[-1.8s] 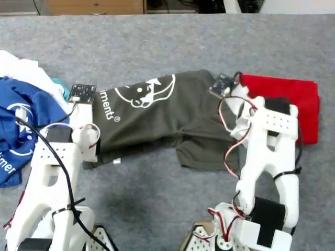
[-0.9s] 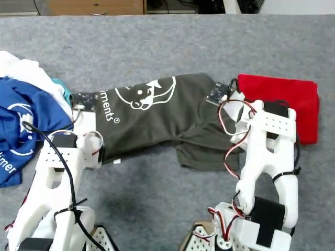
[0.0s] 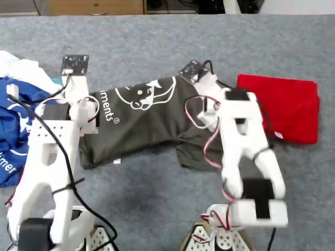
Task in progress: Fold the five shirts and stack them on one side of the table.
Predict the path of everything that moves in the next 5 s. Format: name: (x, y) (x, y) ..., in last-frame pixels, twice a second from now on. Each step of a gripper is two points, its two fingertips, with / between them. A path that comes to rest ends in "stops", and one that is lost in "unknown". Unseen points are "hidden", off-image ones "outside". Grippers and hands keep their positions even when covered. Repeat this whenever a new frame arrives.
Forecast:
left gripper: (79, 125)/(97, 127) (74, 128)/(91, 128) (69, 130)/(84, 129) (67, 132)/(82, 131) (68, 134)/(83, 132) (68, 134)/(83, 133) (67, 118)/(82, 114) (66, 105)/(81, 100) (66, 100)/(74, 97) (60, 83)/(71, 78) (74, 87)/(87, 83)
right gripper: (209, 124)/(220, 114) (204, 139)/(215, 128) (199, 153)/(209, 141) (204, 146)/(214, 135) (211, 134)/(223, 124) (206, 155)/(217, 145) (212, 124)/(224, 114) (203, 94)/(215, 85) (198, 86)/(206, 80) (204, 74)/(209, 70) (205, 72)/(209, 68)

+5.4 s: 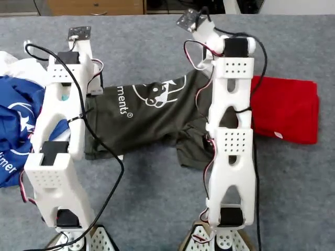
left gripper: (88, 94)/(103, 93) (87, 97)/(94, 95) (87, 95)/(94, 93) (86, 93)/(93, 91) (87, 101)/(99, 99) (86, 96)/(95, 95) (85, 92)/(92, 90) (85, 90)/(90, 88) (83, 89)/(88, 87) (79, 78)/(89, 74) (71, 101)/(84, 96)
right gripper: (204, 72)/(208, 69) (213, 86)/(217, 83) (218, 80)/(224, 75) (223, 74)/(231, 68) (227, 74)/(237, 66) (221, 75)/(229, 69) (216, 75)/(222, 72) (209, 81)/(214, 78) (210, 85)/(216, 82) (217, 76)/(226, 69) (219, 92)/(231, 83)

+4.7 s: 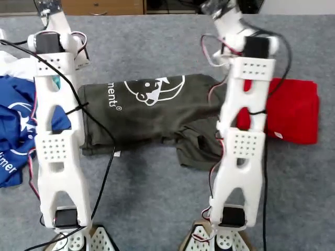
left gripper: (77, 72)/(91, 67) (67, 120)/(79, 115) (61, 150)/(73, 145) stops
right gripper: (219, 70)/(230, 61) (219, 106)/(232, 97) (206, 141)/(218, 131) (191, 152)/(202, 141) (194, 151)/(199, 145) (191, 157)/(196, 152) (195, 160)/(204, 150) (200, 157)/(210, 146) (197, 155)/(208, 144) (197, 153)/(203, 146) (200, 150)/(205, 145)

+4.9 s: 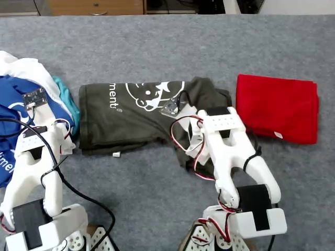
left gripper: (62, 150)/(74, 145) (62, 150)/(74, 145) (62, 135)/(75, 130) (81, 98)/(94, 93) (76, 86)/(88, 81) (76, 79)/(89, 74) (85, 106)/(99, 104) (89, 134)/(104, 134) (87, 135)/(101, 134) (85, 135)/(98, 134) (83, 116)/(96, 114)
right gripper: (198, 153)/(202, 149) (209, 142)/(218, 133) (214, 98)/(226, 88) (214, 93)/(224, 86) (222, 88)/(232, 81) (226, 84)/(237, 77) (225, 82)/(236, 74) (223, 80)/(234, 72) (223, 78)/(234, 69) (222, 76)/(234, 66) (222, 90)/(233, 80)

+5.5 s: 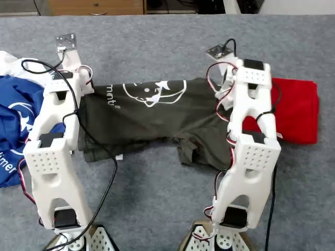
olive green printed T-shirt: (160, 120) (159, 120) (159, 120) (159, 120) (159, 120) (159, 120) (159, 120) (159, 119) (158, 118) (155, 115) (153, 114)
left gripper: (81, 96)/(93, 93) (77, 117)/(91, 113) (74, 137)/(88, 134) (72, 149)/(87, 145) stops
right gripper: (222, 105)/(232, 95) (224, 128)/(232, 116) (225, 151)/(232, 137) (219, 165)/(224, 150) (212, 165)/(215, 148) (208, 167)/(210, 151) (206, 168)/(207, 155) (205, 164)/(206, 156) (205, 153)/(205, 149) (203, 130)/(203, 125) (195, 112)/(195, 107)

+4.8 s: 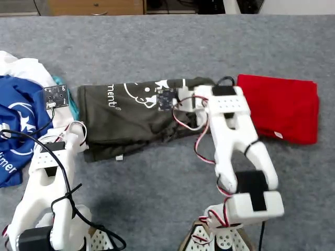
left gripper: (72, 149)/(87, 145) (72, 149)/(87, 145) (72, 149)/(87, 145) (72, 149)/(87, 145) (72, 149)/(87, 145) (72, 149)/(87, 145) (72, 149)/(87, 145) (71, 146)/(86, 142) (70, 143)/(84, 138) (69, 141)/(82, 134) (65, 117)/(79, 109)
right gripper: (198, 115)/(198, 110) (189, 107)/(189, 103) (185, 102)/(185, 92) (185, 111)/(189, 98) (186, 119)/(194, 105) (178, 100)/(187, 88) (174, 106)/(183, 94) (186, 95)/(196, 84) (202, 79)/(214, 69) (218, 64)/(231, 54) (238, 58)/(251, 48)

